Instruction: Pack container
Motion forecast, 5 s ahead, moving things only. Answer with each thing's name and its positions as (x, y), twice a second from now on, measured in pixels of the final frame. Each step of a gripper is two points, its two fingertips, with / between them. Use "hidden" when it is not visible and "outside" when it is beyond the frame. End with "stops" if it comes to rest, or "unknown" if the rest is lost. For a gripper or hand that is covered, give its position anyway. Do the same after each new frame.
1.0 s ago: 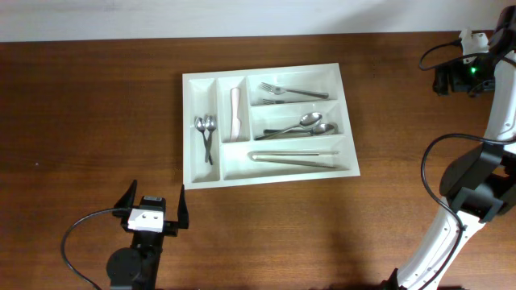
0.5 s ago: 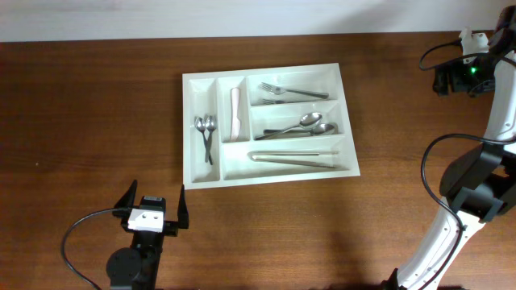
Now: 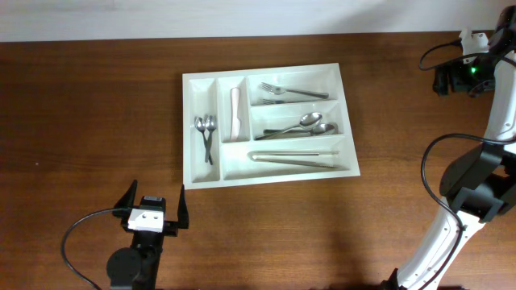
robot's right gripper: (435, 87)/(474, 84) (435, 87)/(474, 84) (437, 88)/(476, 85) (445, 76)/(486, 71) (450, 43)/(509, 33) (425, 123)/(501, 107) (383, 169)/(443, 154) (376, 174)/(435, 162) (364, 174)/(415, 161) (362, 176)/(408, 167) (366, 179)/(411, 174)

